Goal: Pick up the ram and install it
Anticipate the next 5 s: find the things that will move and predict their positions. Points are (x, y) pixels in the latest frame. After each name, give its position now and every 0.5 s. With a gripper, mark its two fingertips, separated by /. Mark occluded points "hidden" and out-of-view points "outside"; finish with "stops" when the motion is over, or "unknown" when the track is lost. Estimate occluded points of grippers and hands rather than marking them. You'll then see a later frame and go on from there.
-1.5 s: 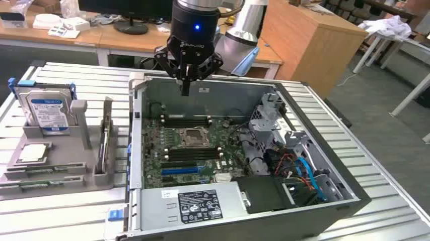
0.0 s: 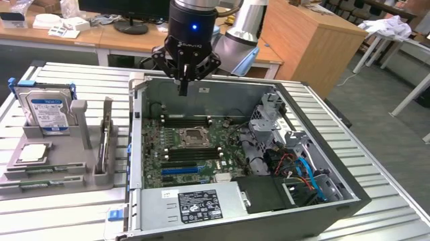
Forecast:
gripper: (182, 93)/(182, 93) (179, 93)/(179, 93) (176, 93)/(176, 93) (172, 93)/(172, 93) (166, 92)/(166, 92) (161, 92)/(161, 92) (158, 92)/(157, 92) (153, 92)/(153, 92) (148, 92)/(148, 92) (142, 92)/(142, 92) (136, 91)/(136, 91)

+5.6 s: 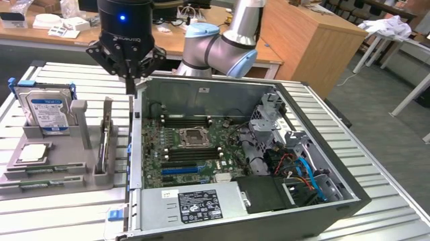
gripper: (131, 91)/(130, 91) (127, 91)/(126, 91) (122, 91)/(122, 91) (118, 91)/(118, 91) (113, 91)/(113, 91) (109, 91)/(108, 91) (104, 91)/(104, 91) (100, 90)/(100, 90) (96, 90)/(95, 90) (91, 90)/(90, 90) (87, 90)/(86, 90)

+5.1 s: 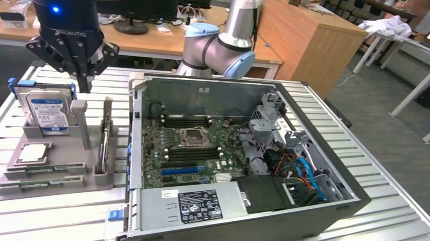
gripper: (86, 90)/(86, 90) (86, 90)/(85, 90) (85, 90)/(84, 90) (80, 90)/(79, 90) (74, 89)/(73, 89) (67, 89)/(67, 89) (61, 89)/(61, 89) (55, 89)/(55, 89) (50, 88)/(49, 88) (45, 88)/(44, 88) (41, 88)/(41, 88)

